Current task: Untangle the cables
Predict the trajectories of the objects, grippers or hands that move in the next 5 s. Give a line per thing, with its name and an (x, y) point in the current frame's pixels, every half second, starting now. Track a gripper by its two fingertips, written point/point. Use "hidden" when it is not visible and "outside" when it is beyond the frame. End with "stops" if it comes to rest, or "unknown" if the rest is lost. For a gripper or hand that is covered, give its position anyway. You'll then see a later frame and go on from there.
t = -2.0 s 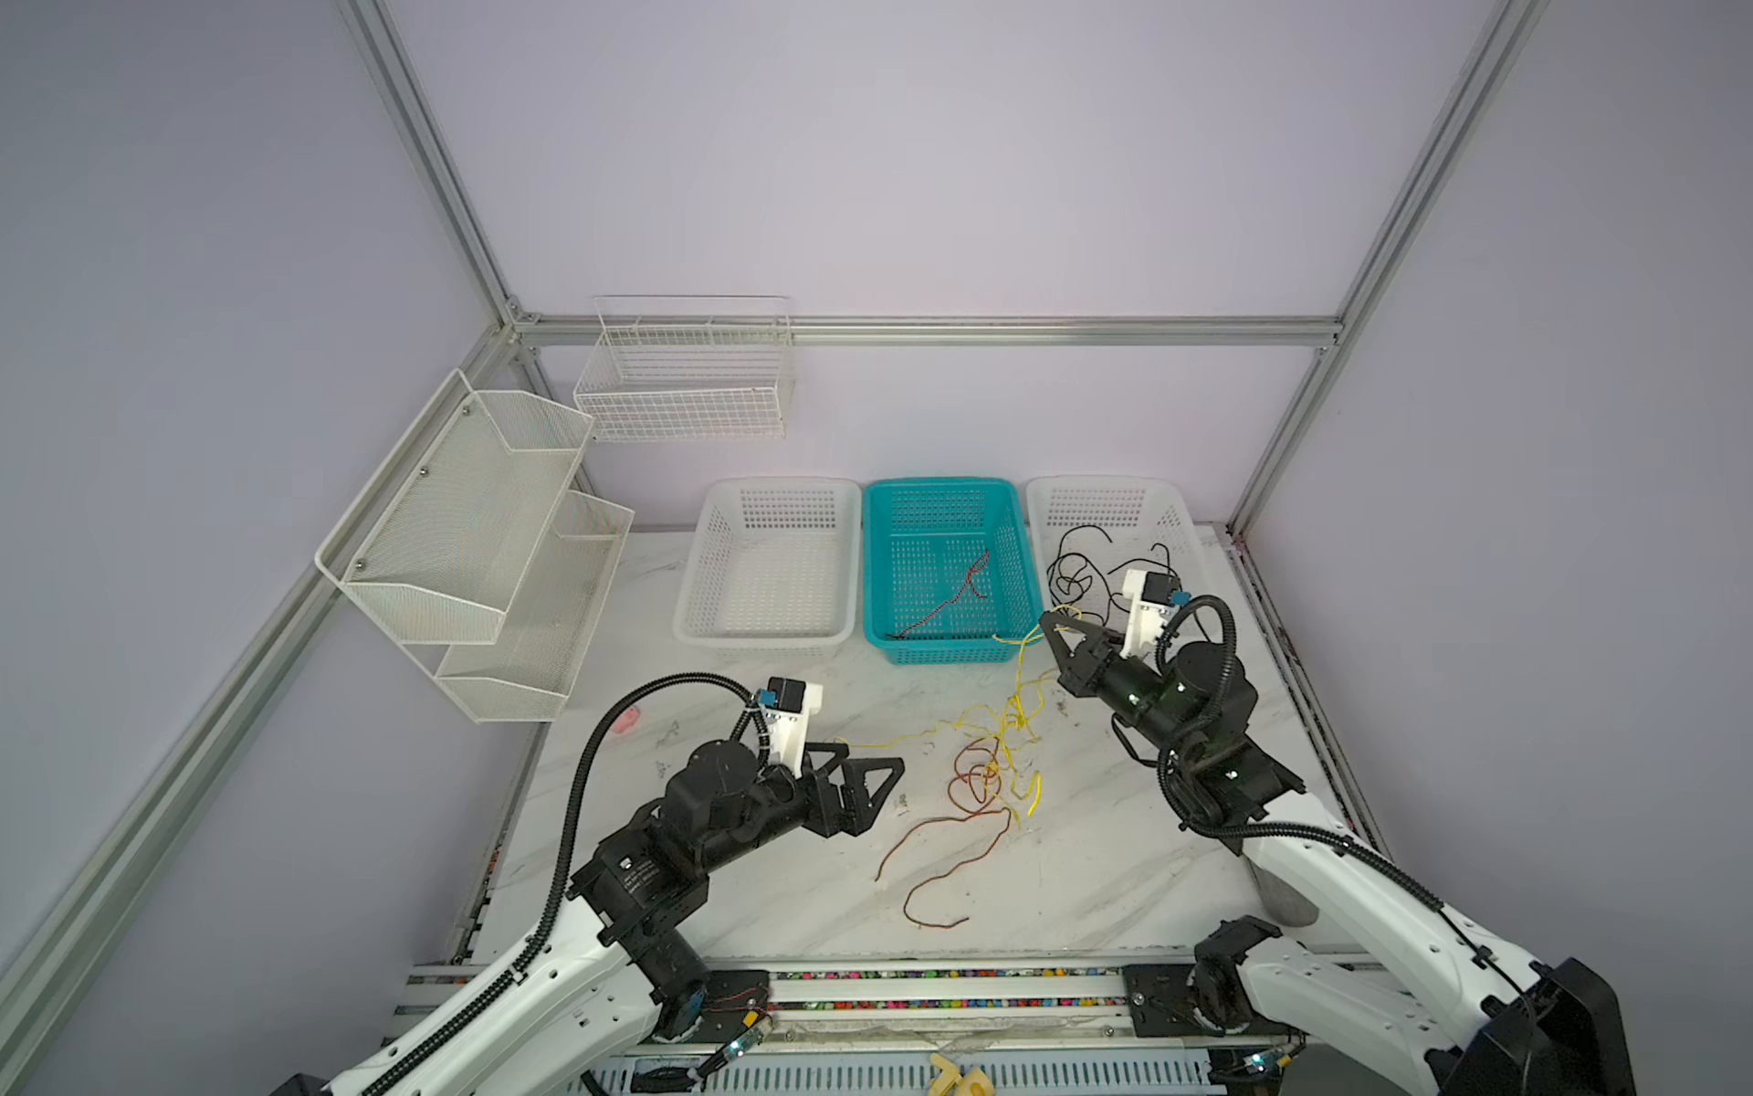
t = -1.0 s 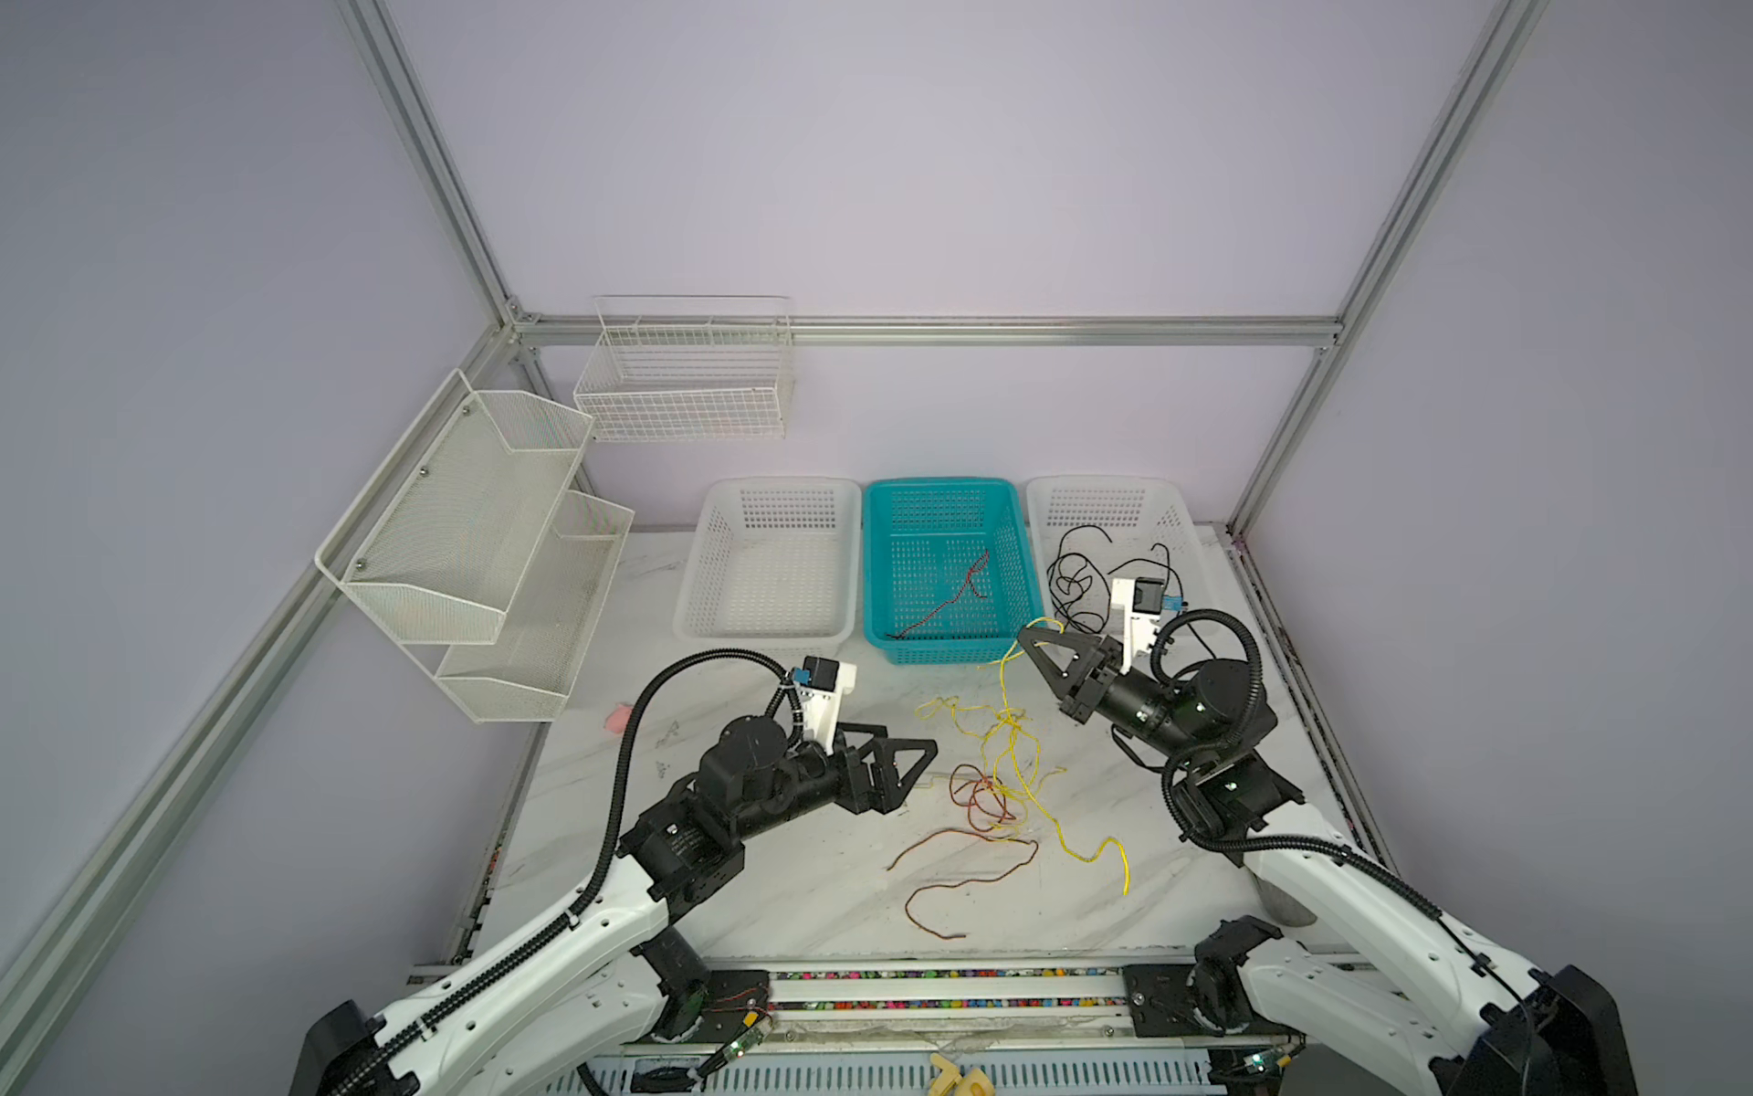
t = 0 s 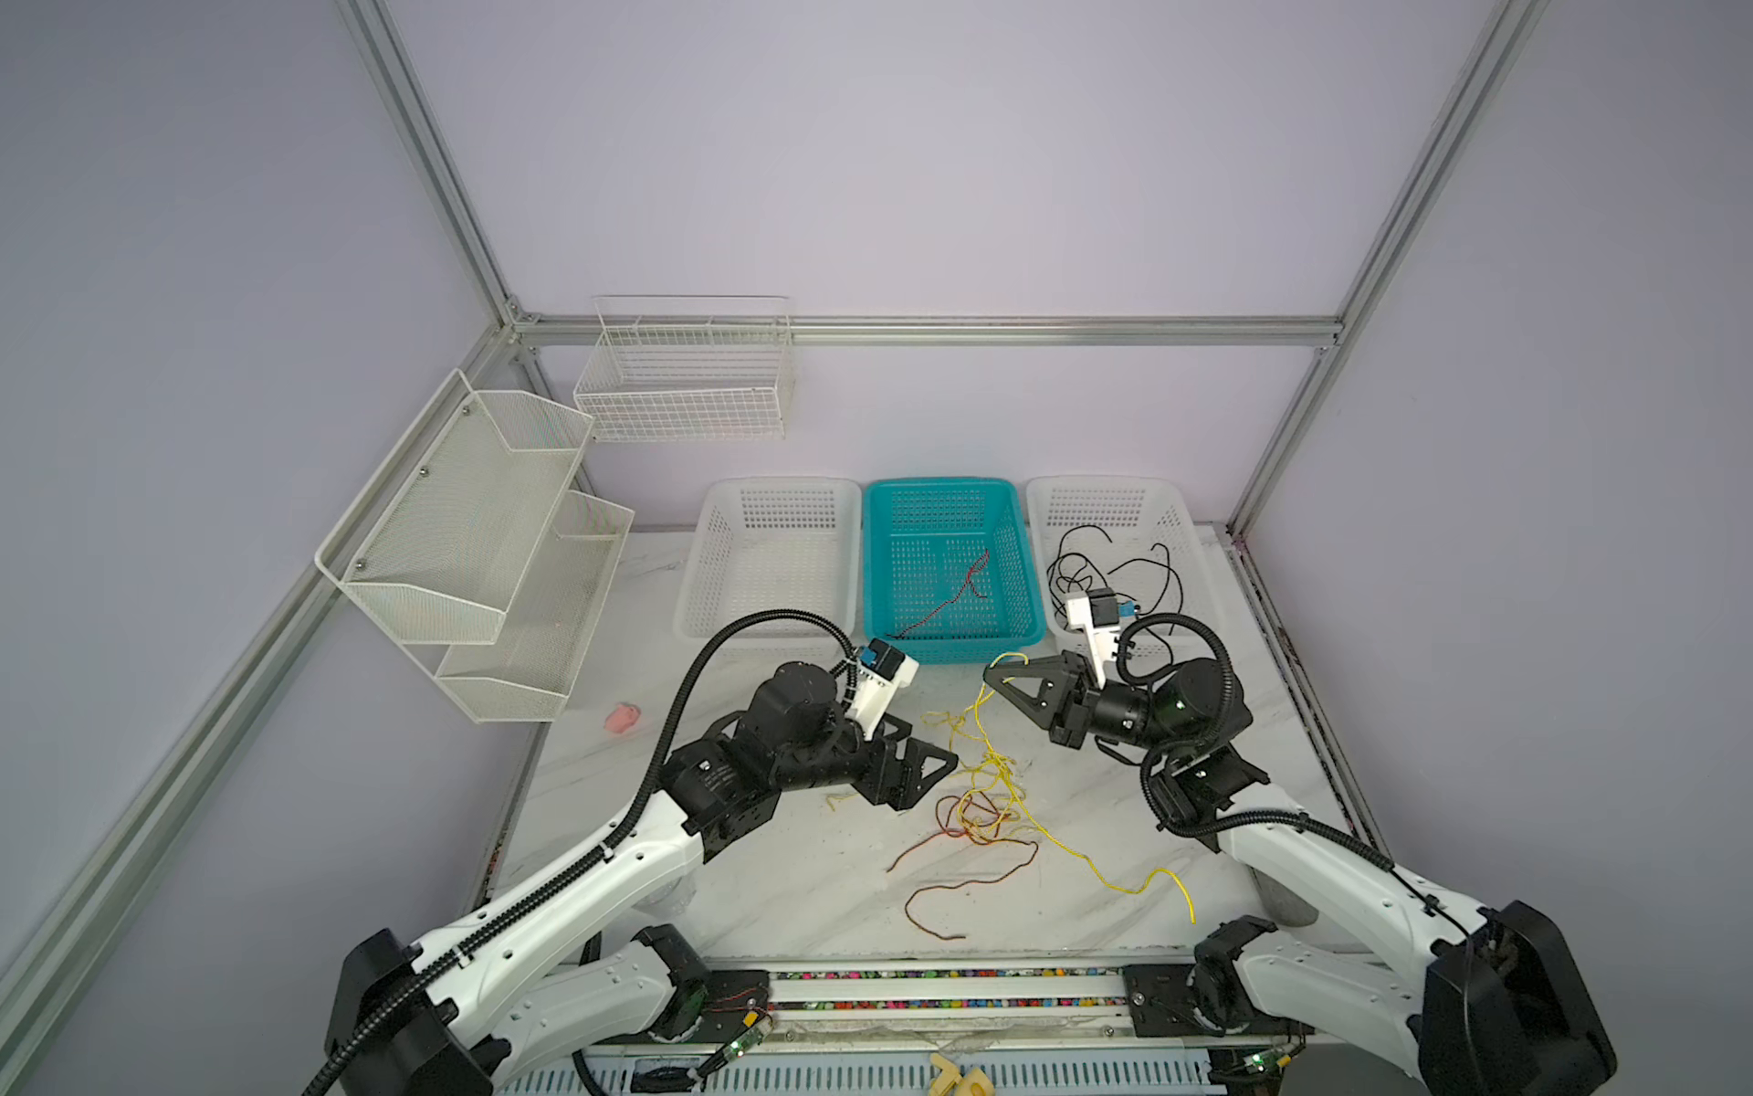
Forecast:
coiled red cable: (972, 817) (975, 817) (981, 820) (981, 823) (980, 827) (978, 827) (962, 834) (933, 843) (952, 773) (885, 778) (813, 814)
yellow cable: (989, 704) (989, 704) (992, 700) (994, 695) (995, 693) (996, 691) (999, 688) (1000, 711) (1045, 713) (1066, 717) (1058, 690)
yellow cable: (978, 751) (985, 756) (991, 764) (991, 761) (991, 758) (991, 757) (980, 754) (892, 742) (841, 752) (781, 742) (783, 732)
yellow cable: (1085, 849) (1092, 854) (1089, 855) (1083, 849) (1076, 847) (1063, 840) (1016, 818) (930, 765) (918, 737) (827, 765) (803, 770)
pale yellow cable: (964, 803) (964, 803) (973, 804) (975, 800) (975, 800) (975, 800) (969, 798) (958, 793) (949, 794) (943, 795) (914, 795)
robot's left gripper: (911, 732)/(955, 762) (941, 733)/(983, 757) (963, 774)/(996, 798) (966, 784)/(1001, 806) (979, 772)/(1009, 785) (998, 783)/(1013, 790) (992, 792)/(994, 793) (887, 779)/(888, 780) (842, 796)/(844, 796) (794, 770)/(796, 770) (807, 763)/(809, 763)
robot's right gripper: (987, 675)/(987, 674) (988, 676)/(988, 676) (993, 667)/(993, 667) (997, 661)/(997, 661) (996, 660)/(996, 660) (999, 655)/(999, 655) (1009, 649)/(1009, 649) (1082, 660)/(1082, 660) (1151, 672)/(1151, 672) (1180, 694)/(1180, 694) (1188, 686)/(1188, 686)

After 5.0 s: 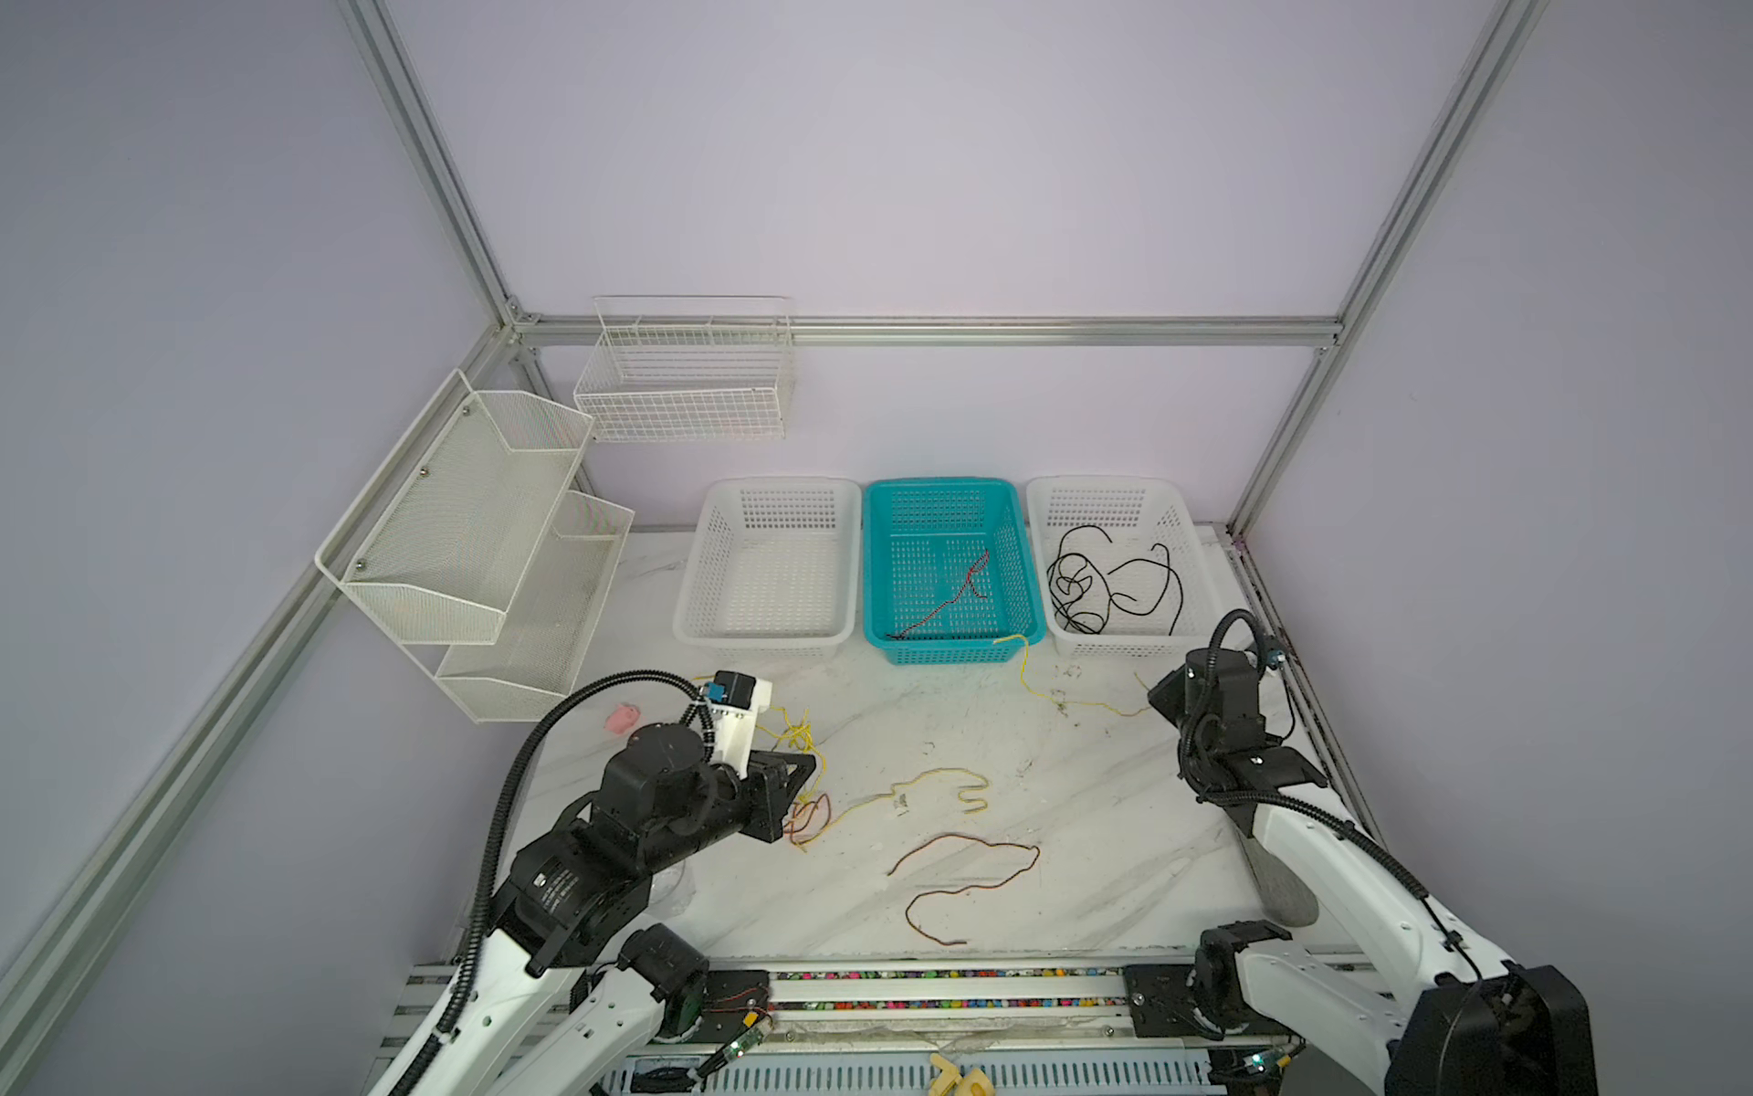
coiled red cable: (808, 817) (855, 803) (867, 816) (869, 823) (871, 822) (871, 822) (871, 822) (885, 820) (896, 817) (894, 819) (935, 797)
yellow cable: (1057, 688) (971, 634) (869, 599) (786, 607) (761, 613) (763, 608) stops
yellow cable: (783, 732) (804, 720) (815, 715) (822, 717) (826, 718) (827, 718) (827, 716) (839, 709) (848, 705) (847, 706) (839, 717)
yellow cable: (803, 770) (834, 768) (847, 775) (852, 778) (855, 778) (855, 778) (855, 776) (865, 769) (872, 767) stops
robot's left gripper: (812, 762)/(814, 762) (844, 763)/(846, 764) (843, 772)/(845, 774) (849, 775)/(852, 777) (853, 778)/(855, 780) (853, 778)/(855, 779) (853, 776)/(855, 778) (867, 760)/(869, 762) (876, 748)/(878, 749) (876, 745)/(877, 746) (853, 760)/(854, 761)
robot's right gripper: (1189, 680)/(1189, 680) (1118, 619)/(1118, 620) (988, 544)/(989, 544) (876, 531)/(876, 531) (831, 550)/(843, 549) (814, 533)/(848, 527) (886, 570)/(926, 554) (916, 704)/(940, 680) (888, 747)/(907, 721) (865, 781)/(884, 758) (912, 727)/(913, 726)

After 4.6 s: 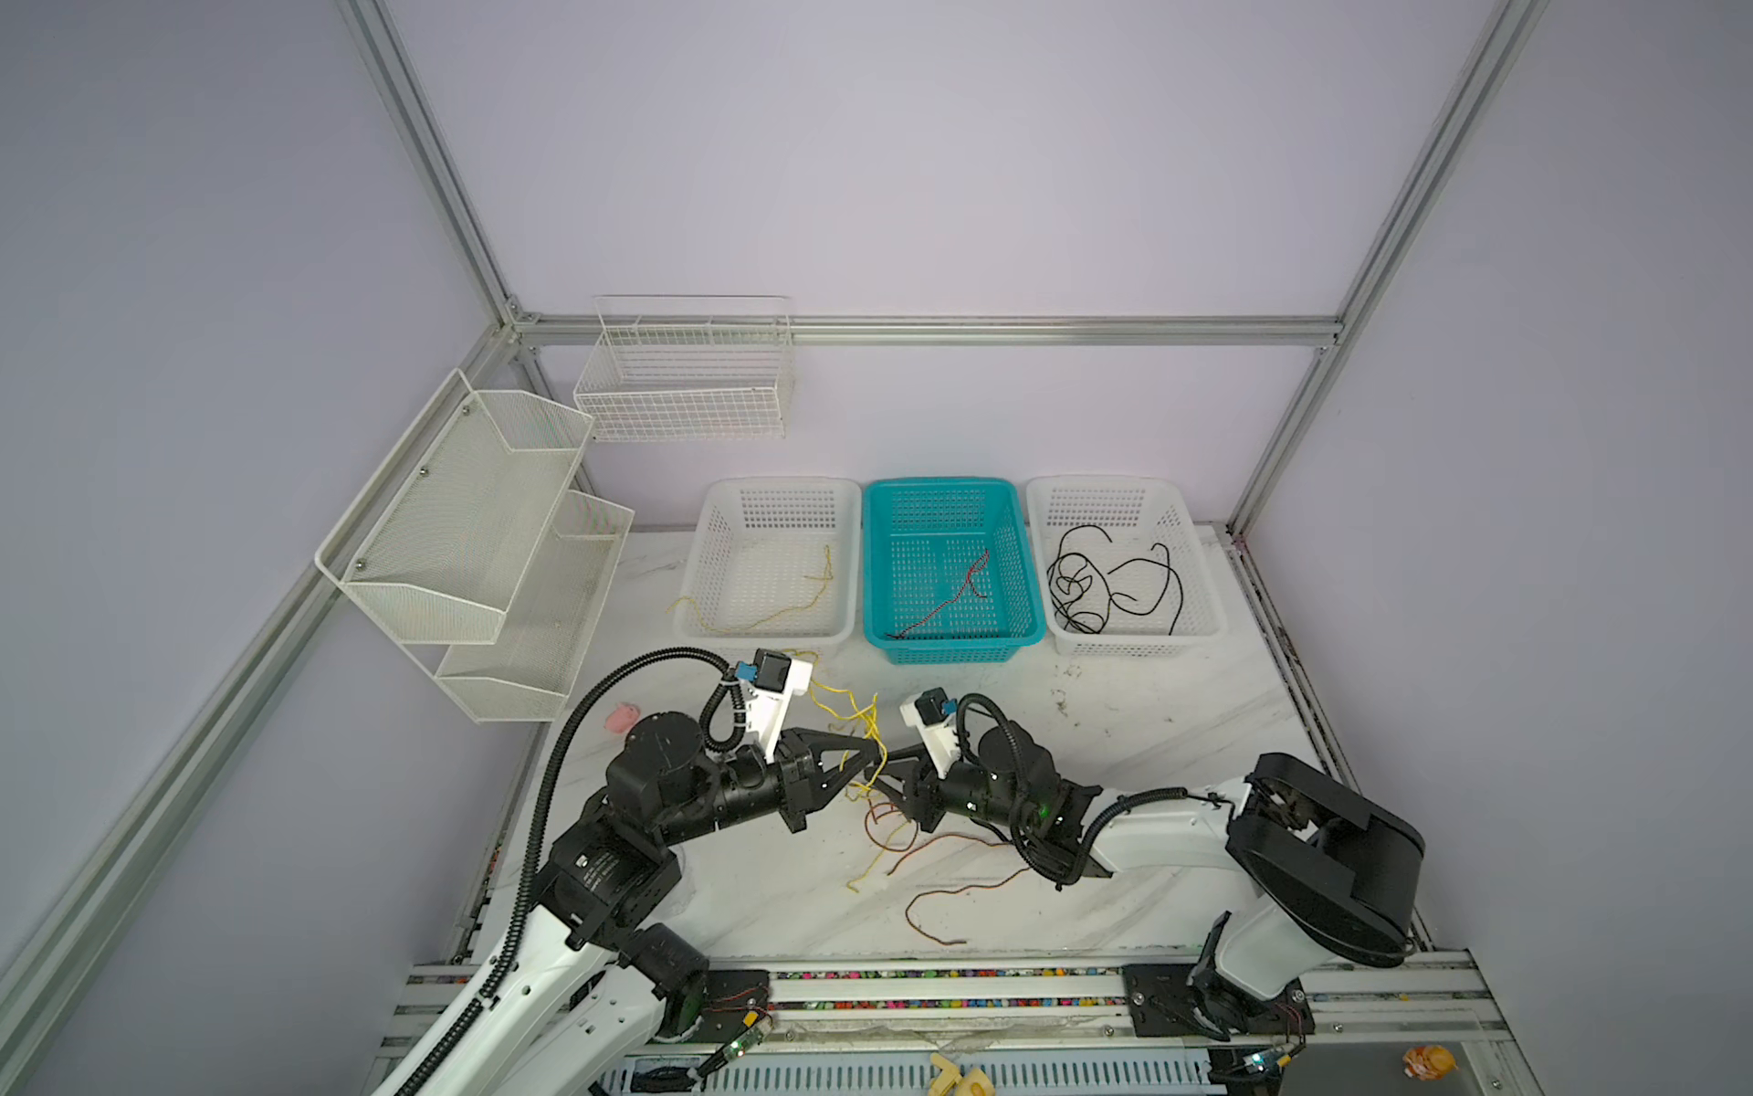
coiled red cable: (893, 819) (951, 789) (1009, 759) (1067, 730) (1070, 734) (1038, 762) (1027, 780) (1027, 784) hidden (1019, 833) (1025, 827)
yellow cable: (846, 707) (836, 721) (833, 728) (864, 711) (886, 705) (901, 706) (907, 699) (910, 685) stops
yellow cable: (871, 767) (889, 763) (913, 755) (961, 732) (973, 738) (961, 763) (959, 769) (958, 761) (954, 771) (956, 784) (980, 758)
pale yellow cable: (934, 808) (934, 808) (935, 808) (938, 806) (935, 808) (926, 812) (924, 814) (926, 817) (922, 822) (909, 833) (906, 835)
robot's left gripper: (874, 746)/(875, 747) (843, 772)/(844, 773) (819, 793)/(822, 794) (827, 784)/(829, 785) (842, 776)/(844, 777) (862, 768)/(863, 768) (875, 758)/(876, 758) stops
robot's right gripper: (868, 772)/(876, 763) (953, 715)/(954, 715) (1052, 700)/(1053, 701) (1102, 680)/(1103, 680) (1120, 682)/(1121, 683) (1087, 680)/(1105, 685) (970, 720)/(990, 707) (929, 745)/(949, 724) (905, 739)/(919, 722) (926, 721)/(927, 720) (971, 715)/(971, 715)

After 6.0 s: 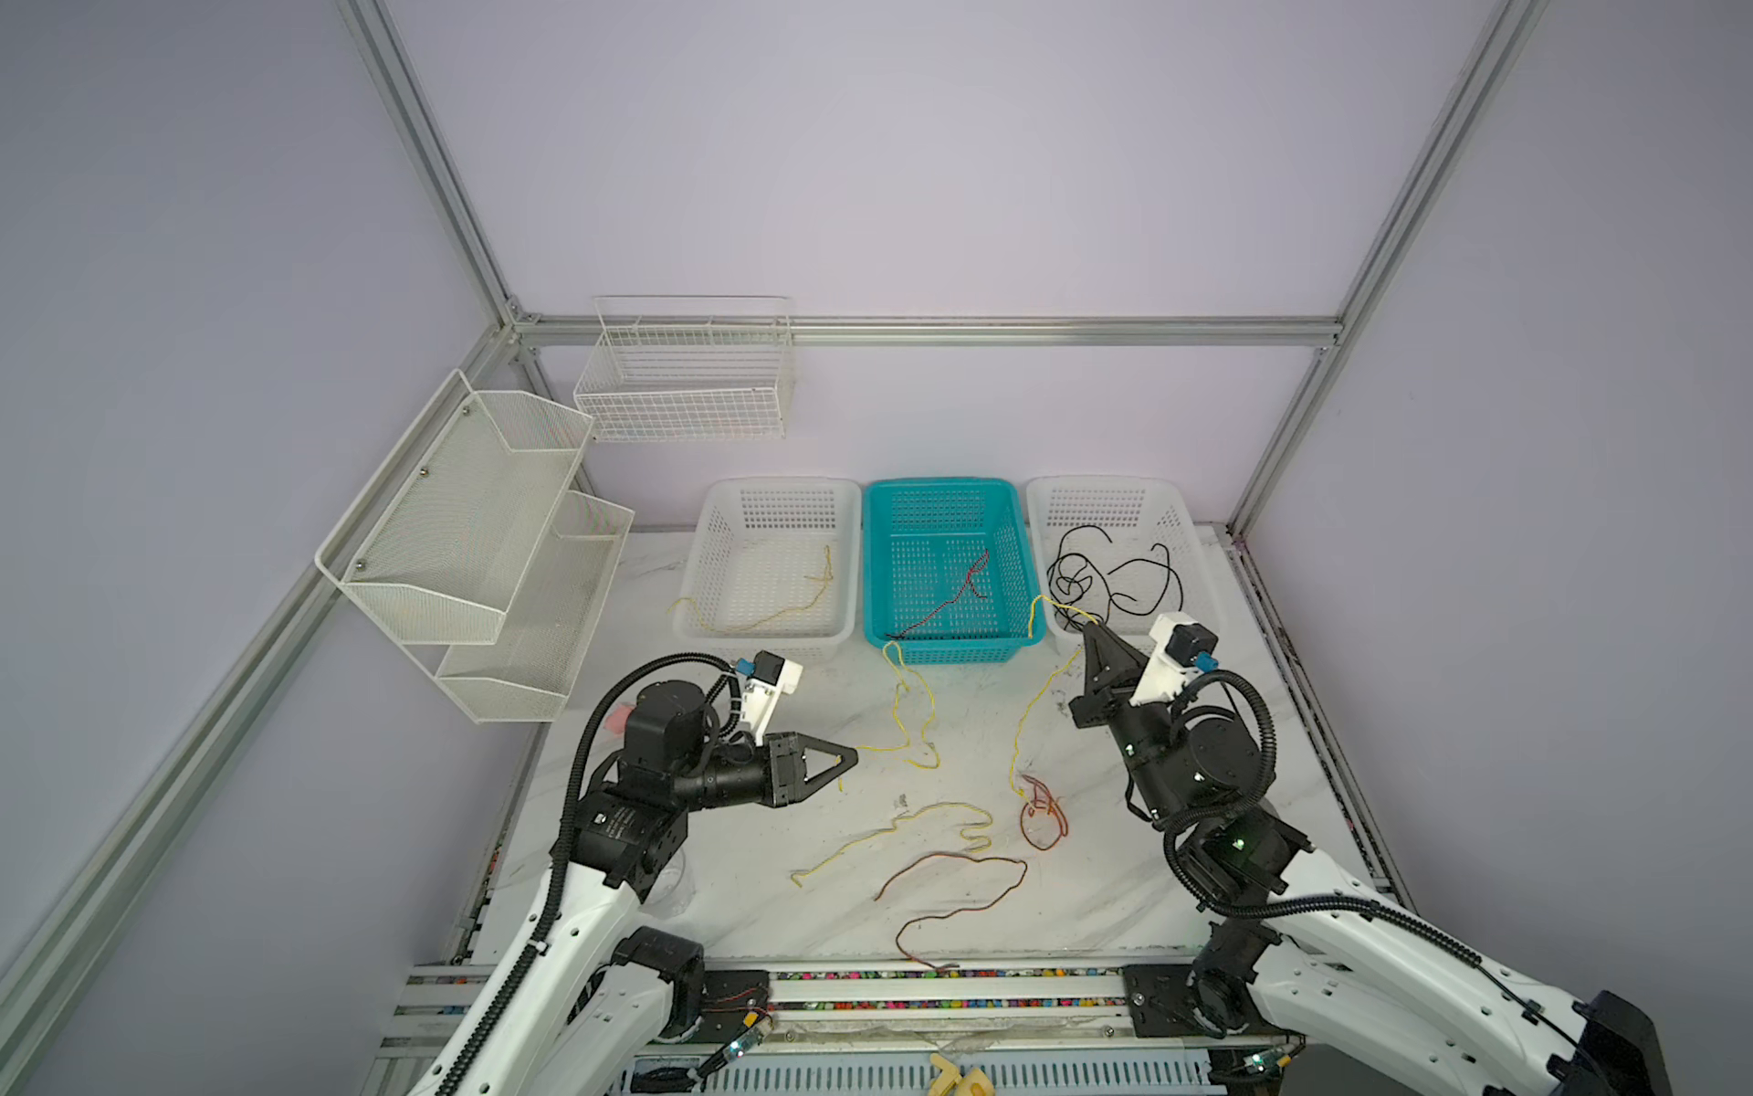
coiled red cable: (1041, 814) (1041, 824) (1043, 835) (1036, 841) (1026, 838) (999, 840) (981, 858) stops
yellow cable: (907, 712) (886, 689) (811, 578) (795, 588) (787, 595) stops
yellow cable: (1038, 690) (1035, 698) (1028, 717) (1032, 723) (1028, 715) (1012, 699) (983, 707) (970, 721) (965, 729) stops
robot's left gripper: (853, 757)/(855, 757) (843, 737)/(845, 737) (800, 612)/(802, 611) (779, 597)/(785, 596) (769, 585)/(805, 573) (826, 663)/(862, 657) (870, 725)/(901, 768) (923, 795)/(928, 858) (935, 828)/(934, 870) (940, 837)/(939, 868) (941, 849)/(941, 853)
robot's right gripper: (1088, 626)/(1088, 626) (1083, 633)/(1084, 633) (1067, 651)/(1067, 651) (1072, 657)/(1072, 657) (1073, 641)/(1073, 641) (1065, 604)/(1065, 604) (1017, 604)/(1017, 604) (988, 613)/(989, 613) (976, 622)/(976, 622) stops

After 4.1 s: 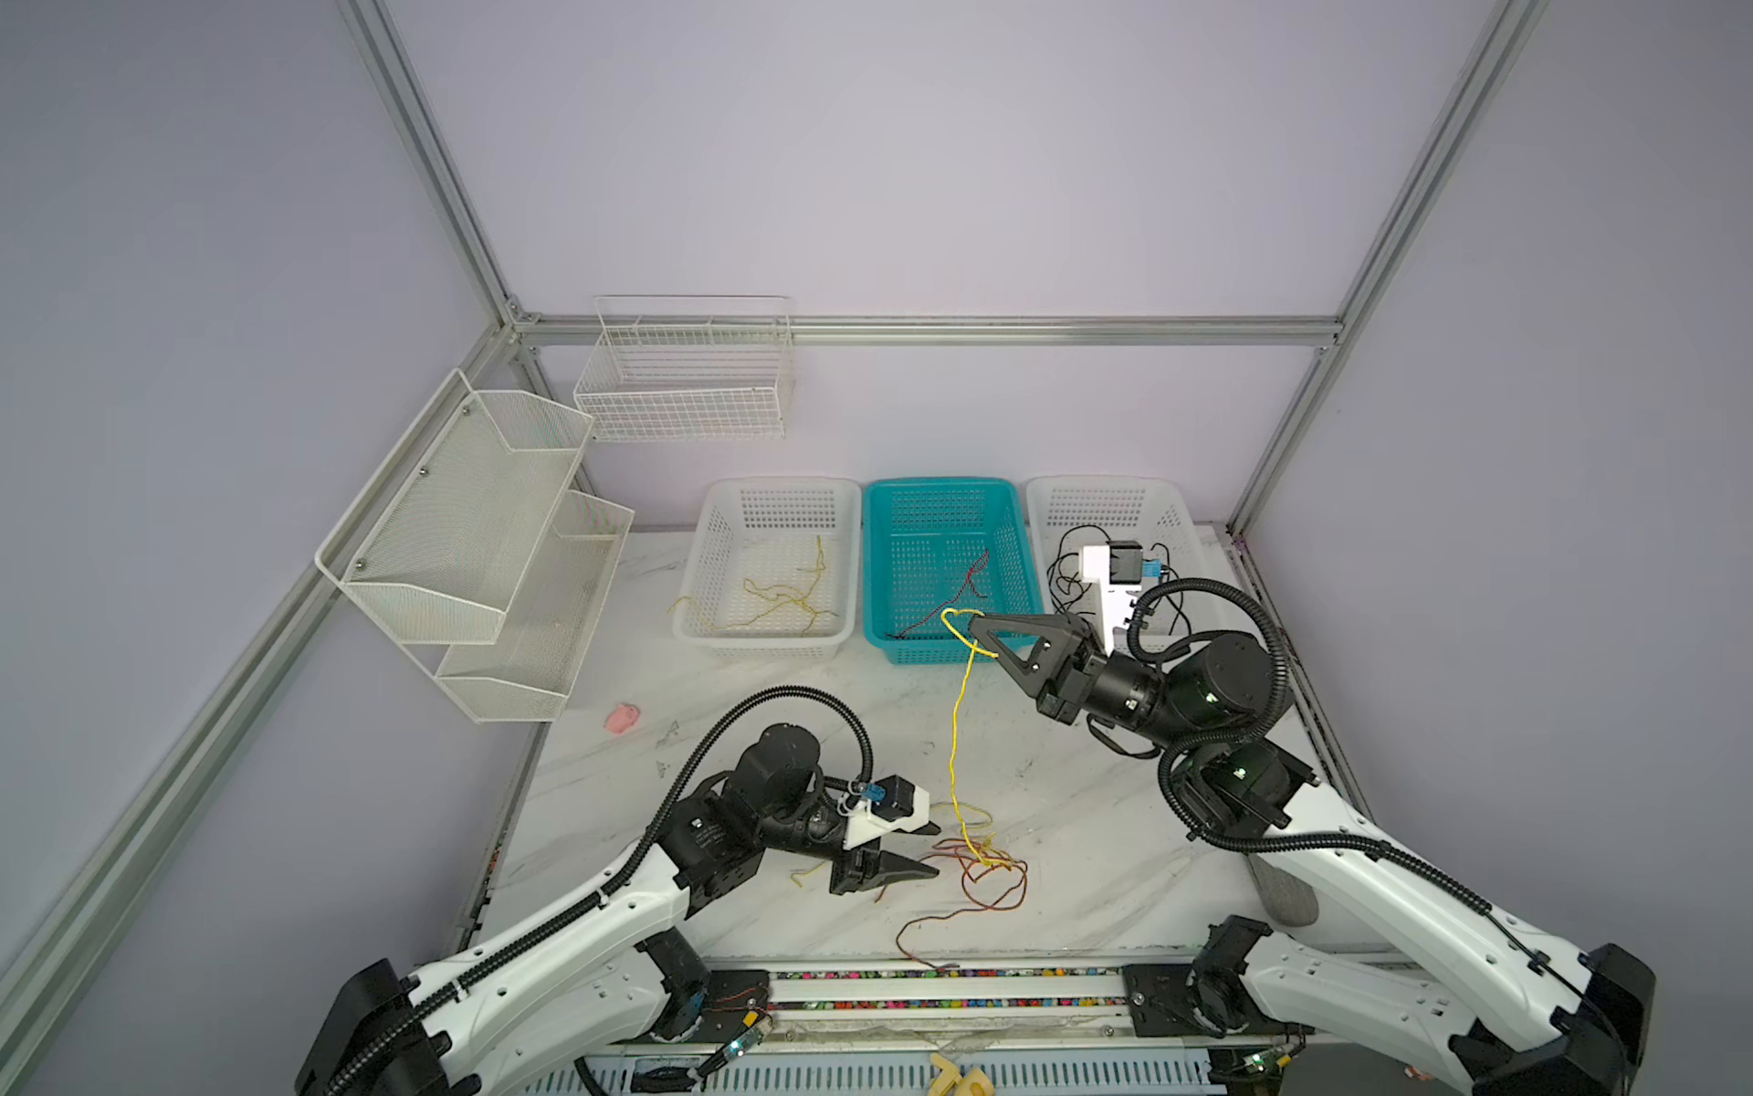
coiled red cable: (983, 871) (983, 871) (982, 865) (971, 825) (956, 711) (953, 596) (945, 601) (941, 612) stops
yellow cable: (964, 732) (966, 732) (971, 744) (1003, 769) (1059, 776) (1101, 774) (1122, 788) (1085, 766) (993, 700) (921, 639) (876, 596)
robot's left gripper: (937, 833)/(936, 873) (940, 843)/(940, 862) (940, 847)/(940, 850) (929, 809)/(930, 812) (914, 724)/(915, 726) (932, 566)/(934, 567) (936, 581)/(937, 582) (920, 548)/(954, 579) (802, 474)/(887, 502) (672, 650)/(763, 656) (670, 686)/(757, 687)
robot's right gripper: (975, 621)/(975, 621) (974, 615)/(974, 615) (975, 618)/(975, 618) (999, 670)/(999, 670) (1110, 646)/(1110, 646) (1153, 656)/(1153, 655) (1173, 674)/(1173, 674) (1144, 663)/(1144, 663) (1022, 596)/(1022, 596) (902, 525)/(902, 525) (827, 473)/(827, 473)

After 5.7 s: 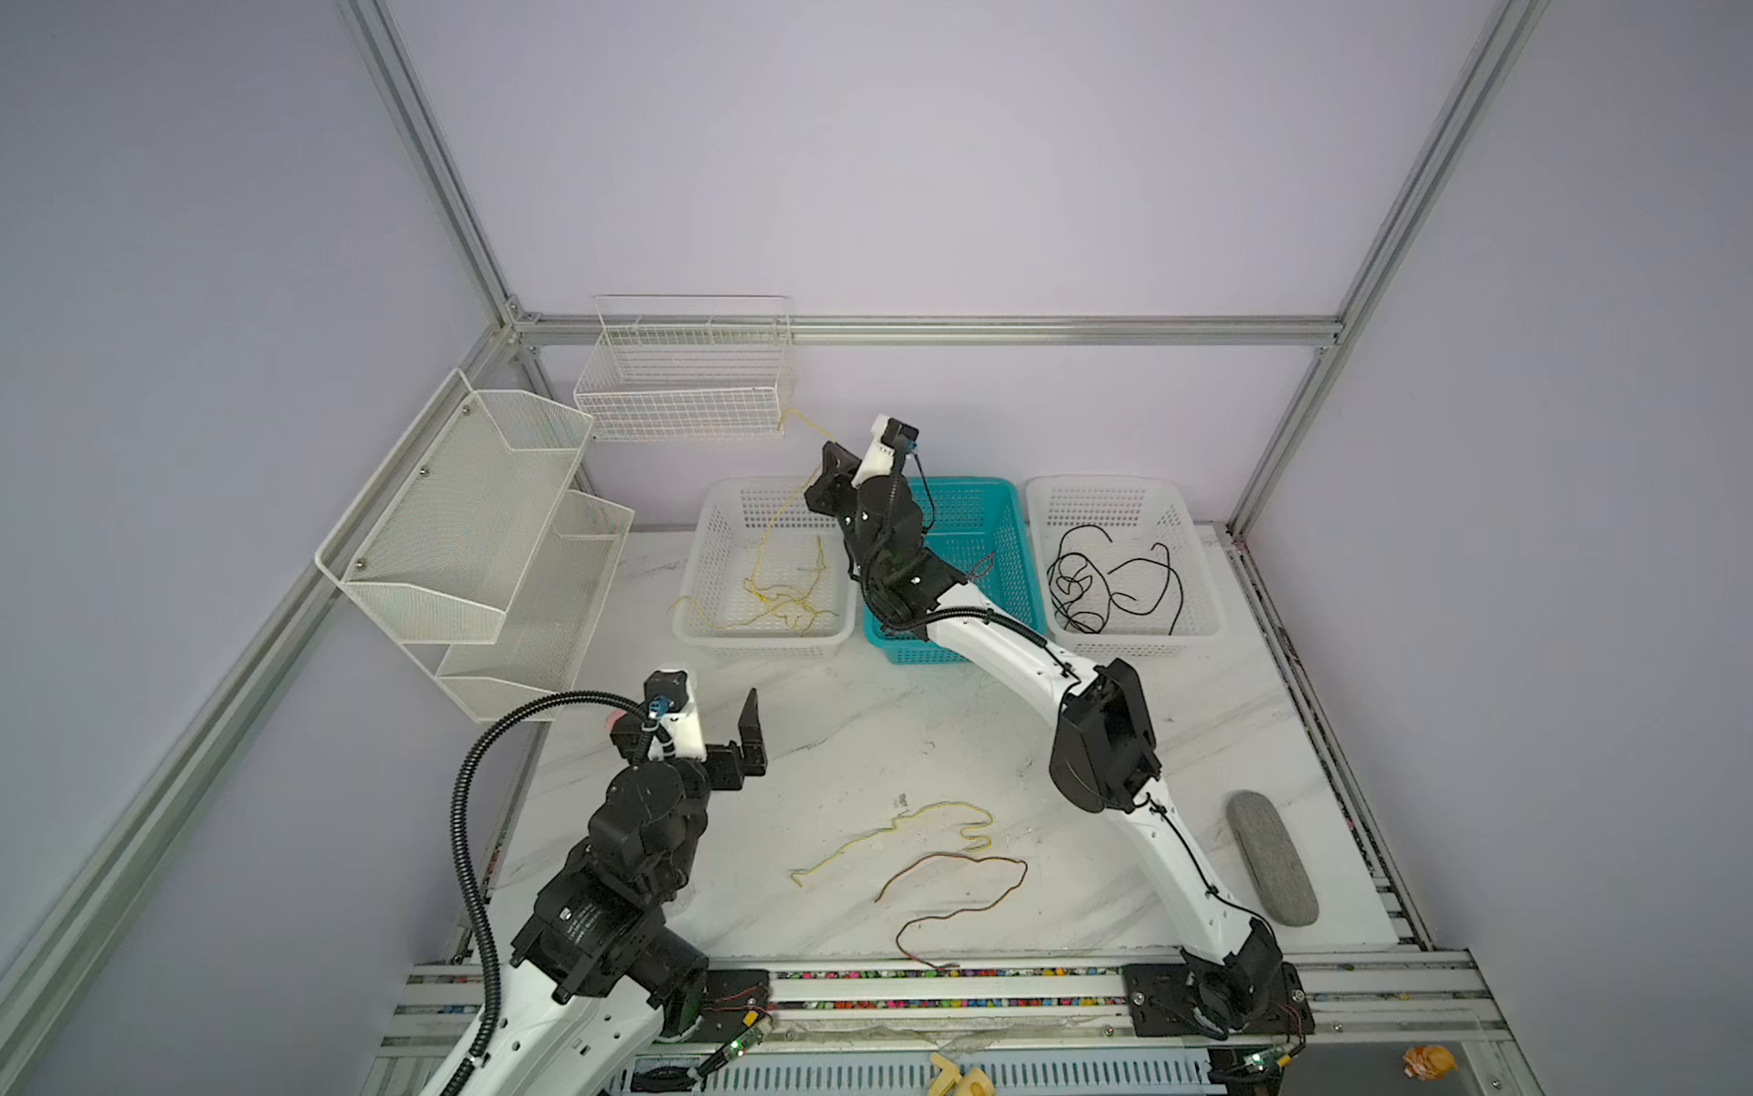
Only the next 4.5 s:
long red cable: (953, 899) (953, 899) (953, 899) (953, 899) (953, 899) (953, 899) (953, 899) (953, 899) (949, 897) (954, 844)
robot's left gripper: (668, 691)/(755, 693) (671, 690)/(757, 693) (672, 690)/(759, 693) (672, 690)/(759, 693) (672, 690)/(759, 693) (696, 694)/(779, 704) (711, 698)/(792, 712) stops
robot's right gripper: (828, 444)/(828, 444) (839, 468)/(839, 468) (830, 514)/(832, 514) (815, 507)/(831, 507) (821, 487)/(849, 485) (935, 630)/(968, 622) (995, 782)/(1029, 781) (1017, 854)/(1048, 859) (1006, 862)/(1013, 863) (1024, 810)/(1025, 810)

